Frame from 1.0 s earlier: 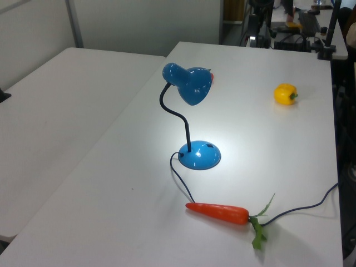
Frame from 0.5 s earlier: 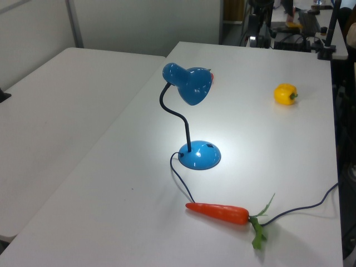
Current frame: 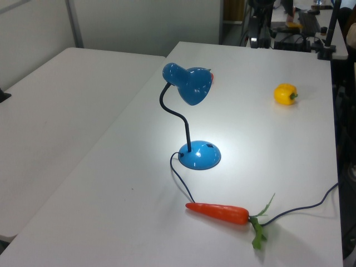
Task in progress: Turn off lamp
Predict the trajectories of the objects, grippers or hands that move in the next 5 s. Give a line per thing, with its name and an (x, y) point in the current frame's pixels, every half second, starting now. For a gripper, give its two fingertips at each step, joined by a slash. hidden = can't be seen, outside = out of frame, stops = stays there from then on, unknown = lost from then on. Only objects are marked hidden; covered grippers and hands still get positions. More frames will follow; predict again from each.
gripper: (261, 37)/(255, 47) (258, 45)/(258, 46) (246, 60)/(246, 60) (230, 89)/(230, 89) (227, 114)/(227, 114) (223, 136)/(223, 136) (216, 137)/(216, 137) (211, 140)/(211, 140) (211, 142)/(211, 142) (212, 144)/(212, 144) (219, 147)/(219, 147)

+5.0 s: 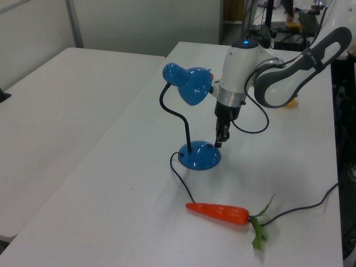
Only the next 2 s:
gripper: (218, 146)/(218, 146) (242, 129)/(242, 129) (249, 81)/(249, 81) (255, 47)/(255, 48) (262, 33)/(256, 43)

